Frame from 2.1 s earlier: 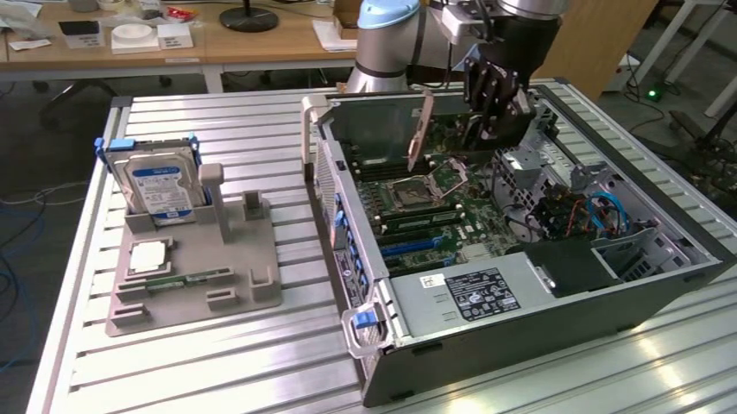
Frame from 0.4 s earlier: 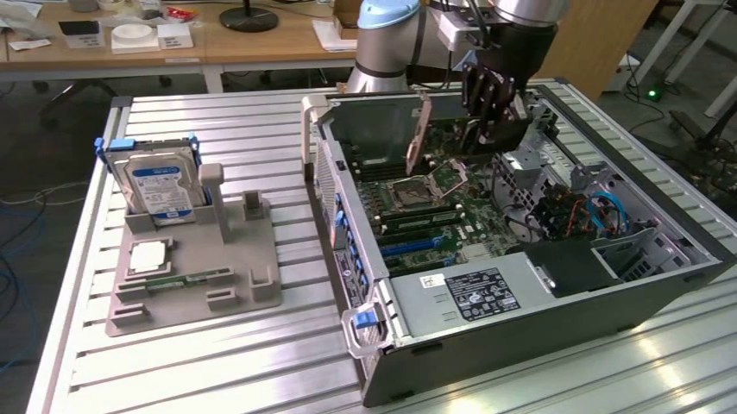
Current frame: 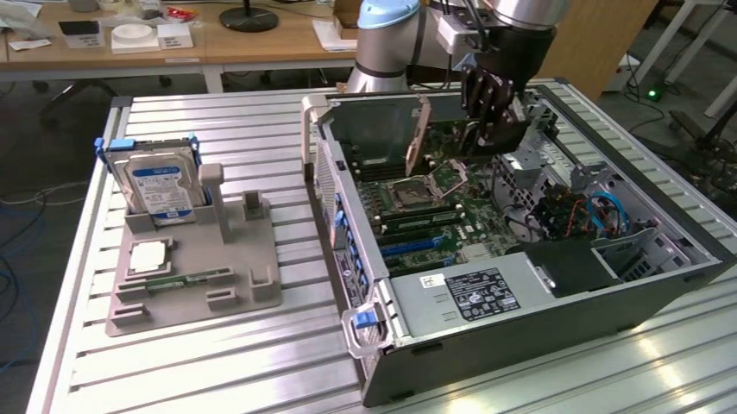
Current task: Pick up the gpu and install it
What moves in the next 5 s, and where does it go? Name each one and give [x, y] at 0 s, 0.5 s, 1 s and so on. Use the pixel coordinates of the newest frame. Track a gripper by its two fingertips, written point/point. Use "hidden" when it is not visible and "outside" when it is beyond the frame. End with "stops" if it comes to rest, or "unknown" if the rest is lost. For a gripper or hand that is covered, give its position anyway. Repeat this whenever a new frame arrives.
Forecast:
graphics card: [470, 133] [467, 135] [463, 138] [457, 143] [451, 148] [446, 153] [442, 157] [442, 160] [439, 166] [437, 173] [435, 179]
gripper: [469, 145]/[475, 154] [468, 147]/[473, 156] [465, 150]/[471, 159] [457, 155]/[462, 163] [452, 160]/[457, 169] [447, 164]/[452, 173] [441, 168]/[446, 177] [442, 172]/[446, 181] [441, 178]/[446, 187] [435, 183]/[440, 192] [438, 191]/[443, 200]

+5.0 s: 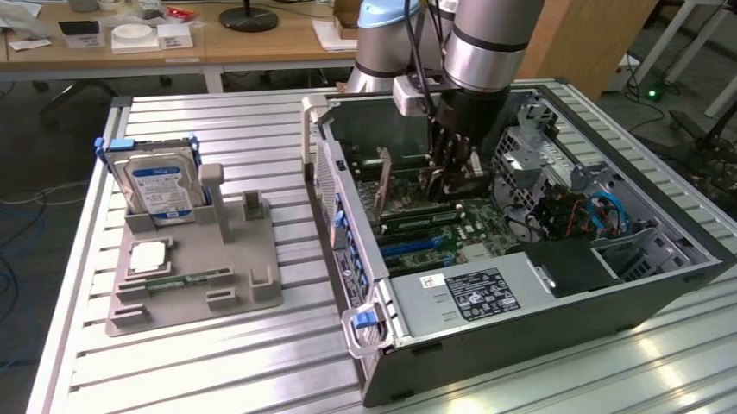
graphics card: [435, 179] [433, 185] [431, 192] [430, 198] [428, 202] [428, 202] [428, 203] [427, 204] [426, 206] stops
gripper: [438, 191]/[443, 200] [433, 197]/[438, 206] [430, 202]/[434, 212] [431, 210]/[435, 220] [429, 209]/[433, 219] [429, 209]/[433, 219] [430, 212]/[434, 222] [428, 215]/[433, 225] [427, 218]/[432, 228] stops

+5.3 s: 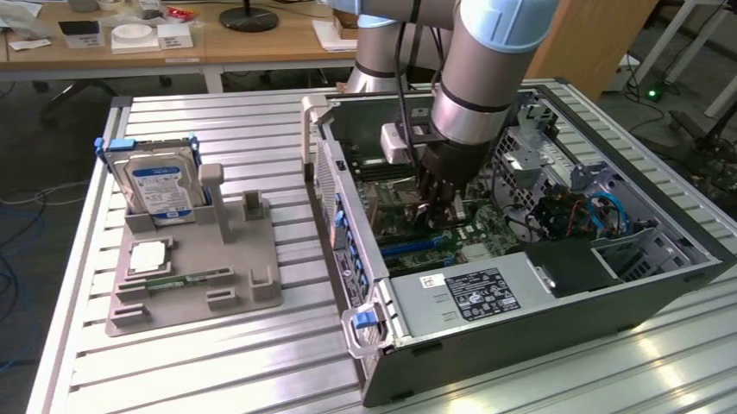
graphics card: [424, 213] [422, 217] [421, 220] [420, 222] [420, 223] [419, 224] stops
gripper: [424, 221]/[428, 231] [422, 225]/[426, 235] [420, 228]/[424, 239] [420, 231]/[424, 241] [421, 233]/[425, 243] [418, 234]/[421, 244] stops

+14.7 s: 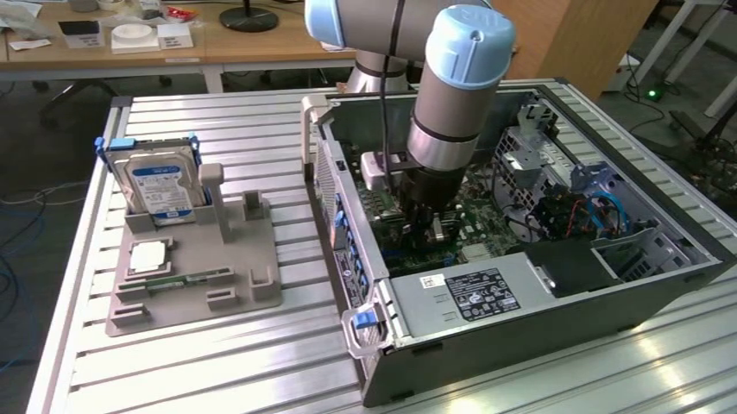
gripper: [408, 242]/[412, 252] [410, 239]/[414, 249] [412, 232]/[417, 245] [415, 225]/[420, 238] [417, 218]/[423, 231] [420, 209]/[426, 222] [422, 210]/[426, 218] stops

